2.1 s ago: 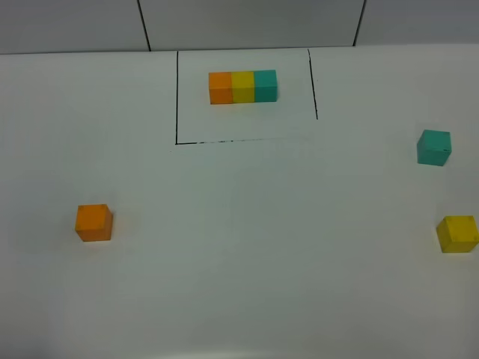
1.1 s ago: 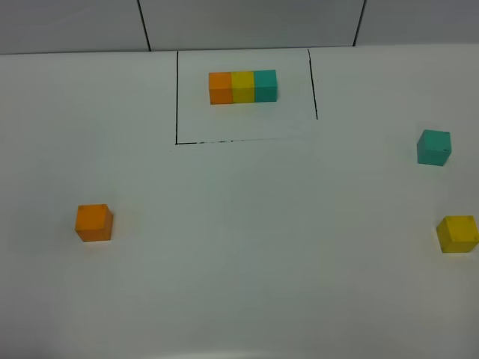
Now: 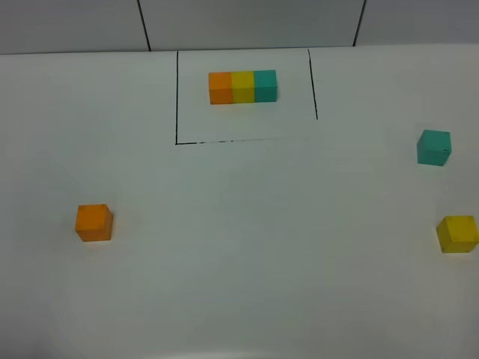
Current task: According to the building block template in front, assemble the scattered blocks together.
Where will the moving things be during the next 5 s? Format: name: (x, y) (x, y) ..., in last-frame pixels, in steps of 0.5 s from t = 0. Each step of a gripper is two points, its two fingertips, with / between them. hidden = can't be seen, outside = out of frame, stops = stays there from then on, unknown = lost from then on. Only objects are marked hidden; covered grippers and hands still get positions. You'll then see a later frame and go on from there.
orange block: (94, 223) (94, 223) (94, 223) (94, 223) (94, 223) (93, 222) (91, 218) (134, 193) (178, 188) (218, 191) (257, 193)
left gripper: outside outside (25, 239)/(0, 240) (70, 236)/(12, 237) (104, 228)/(41, 229) (113, 227)/(59, 227) (107, 225)/(69, 223) (151, 203)/(122, 193) (190, 203)/(169, 187) (225, 209)/(211, 189) (260, 216)/(254, 191)

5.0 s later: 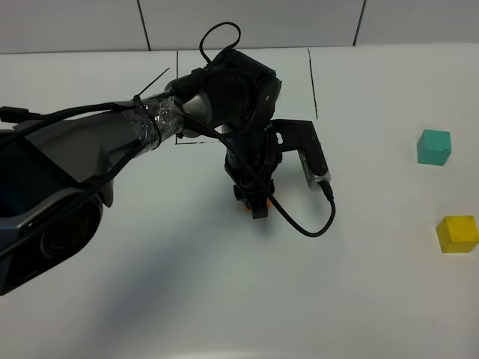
left gripper: (260, 216)/(254, 191) (258, 218)/(253, 193) (254, 220)/(251, 191) (240, 205)/(242, 177) (219, 180)/(228, 159) (199, 155)/(214, 141) (151, 115)/(168, 98) (50, 108)/(57, 77) outside outside outside

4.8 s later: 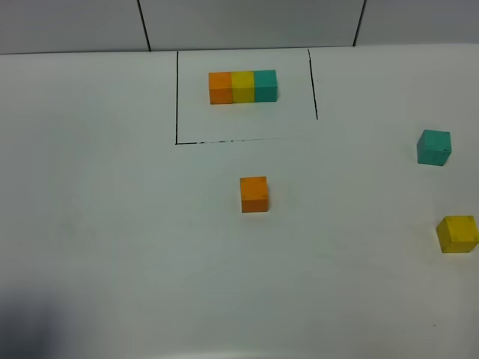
right gripper: outside outside outside outside outside outside outside outside outside (475, 229)/(478, 224) (466, 235)/(478, 229)

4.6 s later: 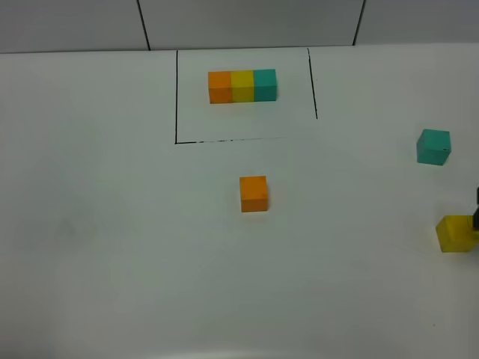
yellow block: (457, 234) (459, 234) (460, 234) (424, 219) (362, 195) (318, 187) (295, 188) (289, 191) (283, 193) (279, 194) (278, 194)
right gripper: (475, 229)/(478, 224) (464, 236)/(478, 230) (452, 244)/(478, 235) (421, 235)/(441, 219) (376, 214)/(378, 190) (334, 204)/(331, 180) (310, 204)/(306, 181) (304, 208)/(300, 184) (296, 213)/(293, 188) (292, 215)/(289, 190) (288, 219)/(286, 188)

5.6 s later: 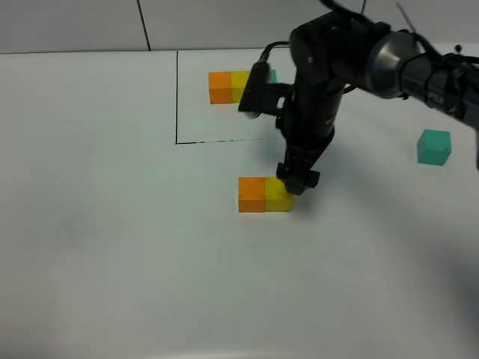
teal block: (434, 147) (434, 147) (434, 147) (435, 148) (448, 159) (386, 195) (355, 196) (335, 191) (321, 192) (313, 193) (306, 195)
right gripper: (294, 193)/(300, 172) (391, 144)/(404, 132) (426, 137)/(474, 137) (412, 153)/(463, 154) (437, 162)/(466, 156) (403, 220)/(401, 193) (373, 218)/(368, 192) (349, 210)/(346, 185) (334, 212)/(332, 186) (326, 214)/(324, 188) (321, 217)/(318, 190)

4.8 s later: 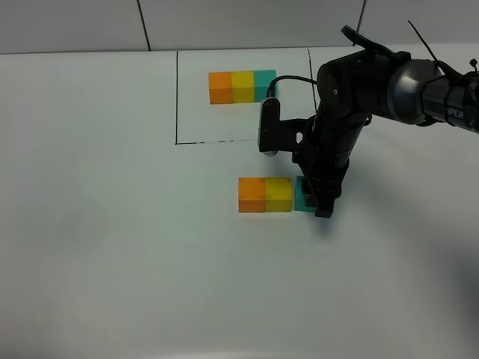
right gripper: (323, 215)/(320, 189) (320, 218)/(317, 191) (322, 219)/(317, 191) (320, 219)/(316, 190) (323, 214)/(318, 185) (344, 193)/(330, 171) (369, 165)/(351, 148) (407, 112)/(401, 94) (443, 62)/(448, 43) (457, 71)/(460, 46) outside

